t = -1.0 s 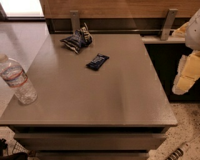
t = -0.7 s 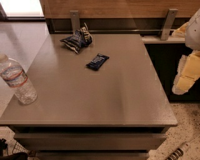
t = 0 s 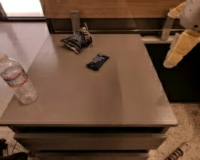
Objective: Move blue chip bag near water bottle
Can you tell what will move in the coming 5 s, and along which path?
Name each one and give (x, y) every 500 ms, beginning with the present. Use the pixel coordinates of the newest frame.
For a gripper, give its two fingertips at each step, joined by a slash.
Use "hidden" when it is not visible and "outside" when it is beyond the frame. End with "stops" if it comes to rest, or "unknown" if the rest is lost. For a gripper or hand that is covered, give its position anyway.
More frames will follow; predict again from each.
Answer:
blue chip bag: (77, 40) (77, 40) (77, 40) (77, 40) (77, 40) (77, 40) (77, 40) (77, 40) (77, 41) (74, 40) (73, 40)
robot gripper with yellow fingers: (168, 66)/(168, 14) (149, 43)/(152, 4) (133, 34)/(136, 0) (117, 32)/(121, 0) (107, 33)/(109, 0) (96, 39)/(100, 7) (88, 44)/(92, 13) (82, 47)/(87, 20) (76, 51)/(81, 27) (74, 48)/(77, 33) (74, 46)/(75, 36)

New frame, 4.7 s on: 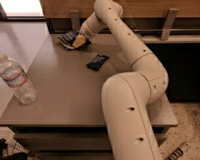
blue chip bag: (73, 40) (73, 40) (72, 40) (73, 37) (75, 30) (76, 26) (78, 22) (79, 28) (77, 44) (73, 63) (68, 76)
robot gripper with yellow fingers: (74, 47)/(76, 35) (73, 46)/(75, 37) (73, 46)/(74, 39) (74, 43)/(75, 36) (77, 36)/(78, 29) (80, 33)/(80, 25) (82, 30)/(82, 21) (85, 36)/(84, 27) (83, 50)/(83, 41) (80, 69)/(79, 59) (75, 80)/(74, 70)

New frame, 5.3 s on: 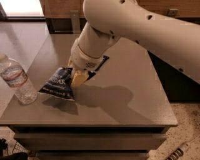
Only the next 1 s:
blue chip bag: (65, 82) (66, 83) (70, 89)
robot gripper with yellow fingers: (72, 86)/(71, 76) (73, 89)/(69, 70) (79, 102)/(65, 53)

